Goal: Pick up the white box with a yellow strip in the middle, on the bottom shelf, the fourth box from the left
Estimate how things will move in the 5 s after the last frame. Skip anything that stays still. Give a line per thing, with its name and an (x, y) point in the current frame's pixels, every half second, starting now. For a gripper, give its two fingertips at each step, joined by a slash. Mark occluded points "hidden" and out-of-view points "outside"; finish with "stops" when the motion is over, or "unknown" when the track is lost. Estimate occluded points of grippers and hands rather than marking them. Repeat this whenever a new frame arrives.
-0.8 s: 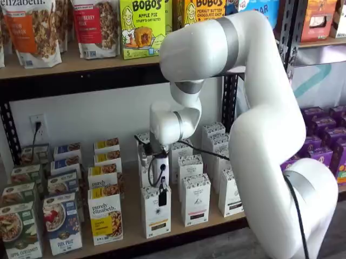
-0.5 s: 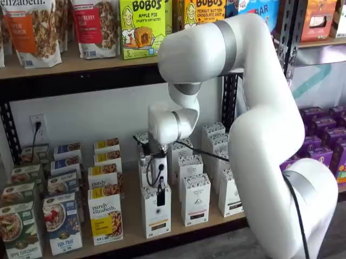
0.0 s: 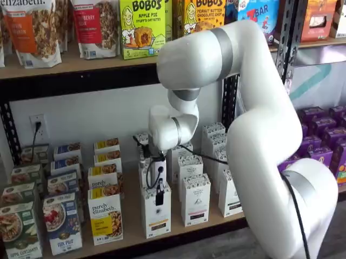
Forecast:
gripper: (159, 202)/(155, 185) (159, 200)/(155, 183) (158, 200)/(154, 183) (158, 201)/(153, 185) (157, 203)/(153, 186) (158, 198)/(154, 181) (158, 200)/(154, 183) (159, 204)/(154, 188) (159, 205)/(155, 189) (159, 203)/(156, 191) (159, 203)/(156, 192)

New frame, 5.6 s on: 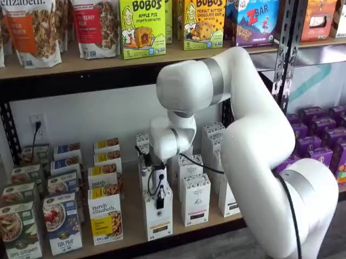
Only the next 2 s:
white box with yellow strip: (158, 213) (159, 218) (161, 221) (163, 219) (166, 215)
gripper: (160, 204)/(157, 195) (161, 209)/(159, 199) (162, 211)/(159, 201) (165, 208)/(162, 197) (169, 199)/(166, 189)

